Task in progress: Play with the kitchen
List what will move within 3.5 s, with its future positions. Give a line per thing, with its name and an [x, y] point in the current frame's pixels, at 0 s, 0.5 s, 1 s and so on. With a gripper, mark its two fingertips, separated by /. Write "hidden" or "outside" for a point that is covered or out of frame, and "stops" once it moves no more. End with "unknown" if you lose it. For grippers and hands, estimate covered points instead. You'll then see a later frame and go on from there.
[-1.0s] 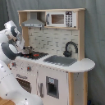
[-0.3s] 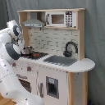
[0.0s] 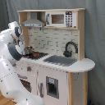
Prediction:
gripper: [25, 51]/[24, 54] [25, 52]/[24, 55] [25, 48]/[24, 51] [22, 44]/[22, 47] [22, 41]/[21, 45] [20, 40]/[20, 43] [18, 38]/[18, 42] [14, 38]/[15, 42]

